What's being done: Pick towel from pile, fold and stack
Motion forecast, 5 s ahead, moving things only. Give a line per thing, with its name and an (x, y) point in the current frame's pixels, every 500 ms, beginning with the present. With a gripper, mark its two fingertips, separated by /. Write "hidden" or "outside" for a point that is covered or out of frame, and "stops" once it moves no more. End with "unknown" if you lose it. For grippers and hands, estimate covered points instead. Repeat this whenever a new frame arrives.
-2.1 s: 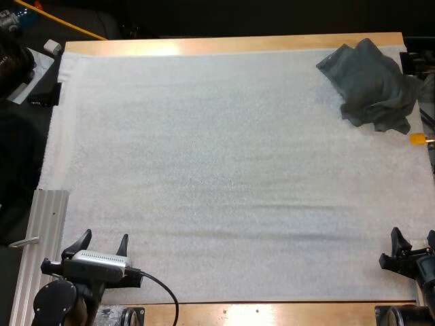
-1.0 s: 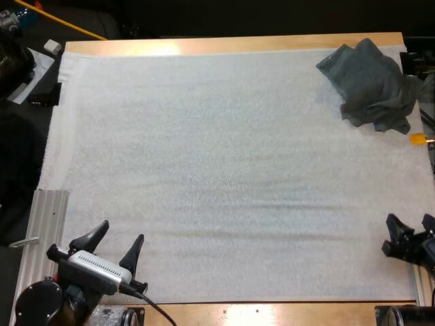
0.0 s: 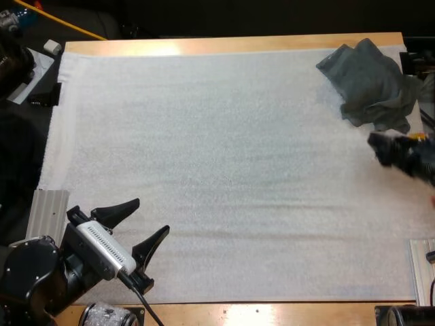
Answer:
dark gray towel: (362, 81) (362, 81) (362, 81) (362, 81) (357, 87) (336, 120) (312, 165) (289, 210) (271, 221) (254, 211) (254, 211)
right gripper: (370, 139)/(378, 134) (351, 108)/(356, 97) (341, 103)/(341, 90) (337, 102)/(336, 90) (335, 85)/(337, 81) (333, 91)/(334, 87) (301, 141)/(301, 137) (268, 191)/(268, 187) (236, 187)/(235, 182) (211, 153)/(209, 145) (251, 189)/(249, 184)

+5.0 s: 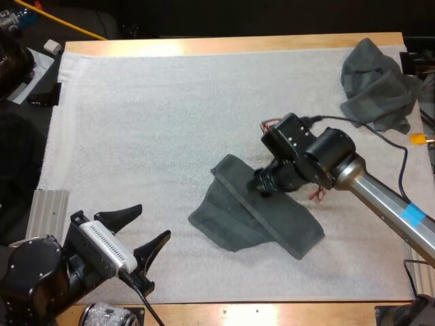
left gripper: (141, 207)/(169, 232) (142, 222)/(169, 245) (142, 228)/(169, 251) (142, 234)/(169, 256) (142, 237)/(169, 259) (142, 237)/(169, 259) (142, 236)/(169, 259) (142, 236)/(169, 258) (142, 239)/(168, 261) stops
right gripper: (251, 189)/(249, 184) (257, 229)/(254, 225) (257, 230)/(250, 227) (257, 231)/(247, 229) (255, 228)/(247, 226) (252, 224)/(247, 219) (246, 223)/(237, 219) (239, 221)/(227, 218) (239, 220)/(226, 218) (239, 218)/(225, 217) (234, 214)/(223, 212)

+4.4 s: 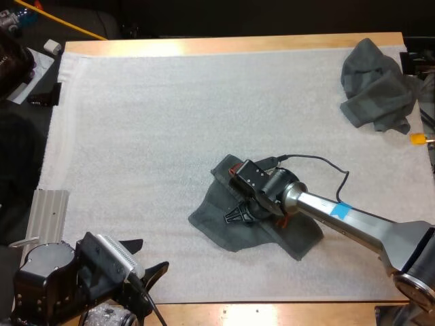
dark gray towel: (254, 211) (254, 211) (254, 211) (254, 211) (254, 211) (254, 210) (253, 209) (252, 202) (255, 181) (258, 173) (261, 171)
left gripper: (142, 242)/(168, 264) (142, 242)/(168, 264) (142, 242)/(168, 264) (142, 242)/(168, 264) (142, 242)/(168, 264) (142, 242)/(168, 264) (142, 242)/(168, 264) (142, 242)/(168, 263) (143, 238)/(168, 259) (143, 234)/(169, 256) (143, 231)/(170, 254)
right gripper: (239, 219)/(225, 218) (235, 214)/(223, 213) (230, 210)/(221, 207) (223, 201)/(212, 196) (229, 205)/(217, 202) (229, 202)/(216, 201) (221, 201)/(219, 198) (227, 184)/(225, 181) (241, 148)/(239, 145) (255, 141)/(252, 137) (269, 148)/(265, 143)

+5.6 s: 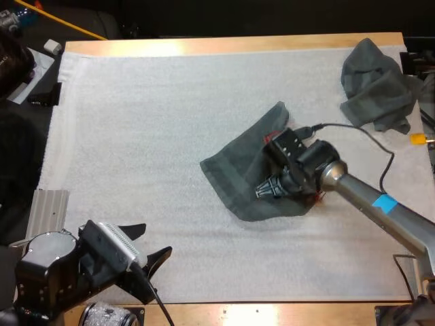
dark gray towel: (262, 170) (262, 170) (262, 170) (261, 168) (261, 164) (264, 153) (268, 151) stops
right gripper: (265, 195)/(256, 192) (271, 204)/(258, 203) (271, 204)/(256, 204) (260, 201)/(253, 199) (256, 191)/(254, 189) (262, 167)/(260, 165) (273, 158)/(271, 156) (277, 162)/(274, 157) (275, 180)/(270, 176) (274, 192)/(269, 188) (281, 180)/(278, 173)

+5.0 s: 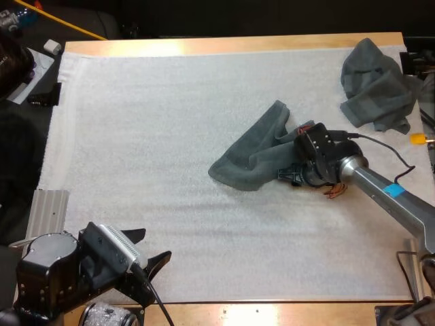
dark gray towel: (268, 151) (268, 151) (268, 151) (268, 151) (268, 151) (268, 151) (268, 151) (269, 151) (268, 153) (267, 159) (260, 173)
right gripper: (281, 180)/(278, 173) (279, 177)/(277, 173) (281, 177)/(279, 173) (282, 176)/(280, 170) (280, 179)/(277, 170) (279, 180)/(276, 175) (276, 175)/(275, 171) (281, 173)/(280, 170) (266, 182)/(265, 179) (248, 196)/(246, 193) (238, 215)/(234, 217)

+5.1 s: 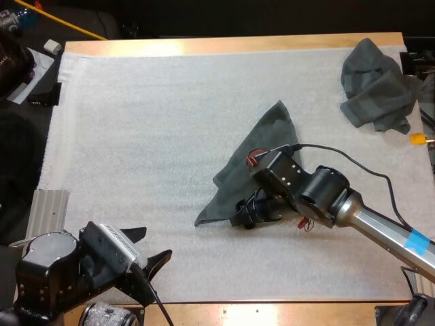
dark gray towel: (259, 176) (259, 176) (259, 176) (259, 176) (259, 176) (260, 177) (266, 181) (271, 184) stops
left gripper: (145, 230)/(171, 252) (145, 229)/(171, 251) (145, 228)/(171, 250) (145, 229)/(171, 251) (145, 231)/(171, 253) (149, 232)/(173, 254) (165, 226)/(188, 248) (181, 222)/(201, 243) (195, 222)/(211, 241) (209, 221)/(221, 238) (217, 221)/(226, 237)
right gripper: (237, 219)/(231, 221) (257, 217)/(252, 215) (278, 215)/(274, 210) (284, 209)/(281, 203) (282, 202)/(280, 197) (281, 197)/(280, 194) (290, 206)/(289, 202) (298, 213)/(296, 209) stops

